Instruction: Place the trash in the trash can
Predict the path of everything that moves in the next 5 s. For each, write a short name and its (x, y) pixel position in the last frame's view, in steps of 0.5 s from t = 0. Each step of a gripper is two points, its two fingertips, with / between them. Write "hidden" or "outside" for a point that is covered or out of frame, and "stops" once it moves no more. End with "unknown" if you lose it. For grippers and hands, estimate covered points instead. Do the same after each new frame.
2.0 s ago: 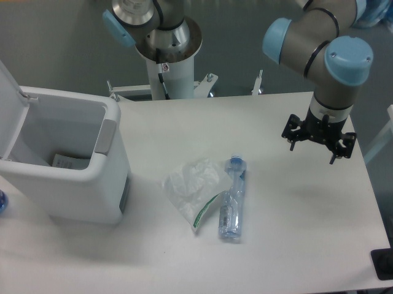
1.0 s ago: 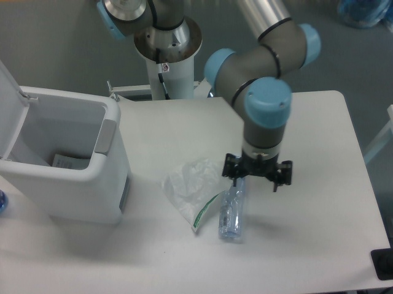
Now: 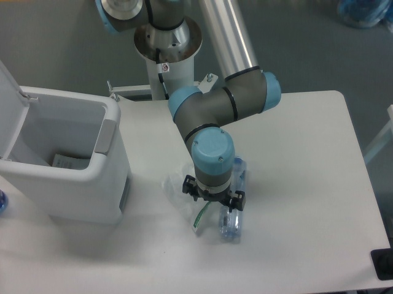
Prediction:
crumpled clear plastic bag: (195, 191) (195, 191) (193, 190) (189, 194) (189, 204) (182, 210) (165, 210) (138, 177) (100, 140) (62, 105) (68, 113)
gripper: (231, 208)/(199, 198) (221, 207)/(194, 197) (212, 202)/(198, 197) (205, 200)/(205, 200) (202, 198)/(202, 198) (202, 206)/(202, 206) (182, 191)/(182, 191) (145, 151)/(145, 151) (114, 111)/(114, 111) (61, 68)/(61, 68) (78, 93)/(78, 93)

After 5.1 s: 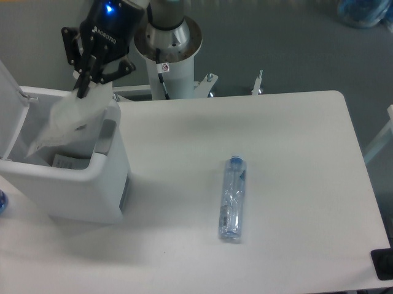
crumpled clear plastic bag: (72, 118) (76, 165) stops
clear plastic water bottle: (233, 199) (233, 199) (233, 199) (233, 199) (233, 199) (233, 199) (233, 199) (231, 199) (230, 199) (229, 200) (223, 201)
gripper: (79, 95)/(79, 95) (111, 112)/(70, 85) (239, 155)/(194, 139) (276, 209)/(238, 199) (262, 212)/(228, 203) (260, 217)/(226, 209) (250, 228)/(217, 222) (244, 229)/(212, 224) (239, 228)/(212, 224) (235, 227)/(215, 223) (232, 229)/(211, 225)

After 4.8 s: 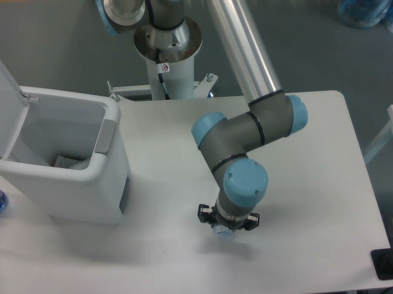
clear plastic water bottle: (229, 202) (211, 198) (192, 193) (117, 160) (40, 136) (36, 139) (50, 151) (51, 158) (52, 161) stops
gripper: (235, 228)/(215, 224) (224, 236)/(200, 232) (201, 213)/(171, 204) (142, 172)/(109, 155) (18, 142)/outside (13, 152)/outside (35, 154)/(1, 117) (66, 158)/(27, 123) (209, 167)/(162, 145) (299, 177)/(255, 163) (326, 180)/(284, 174)

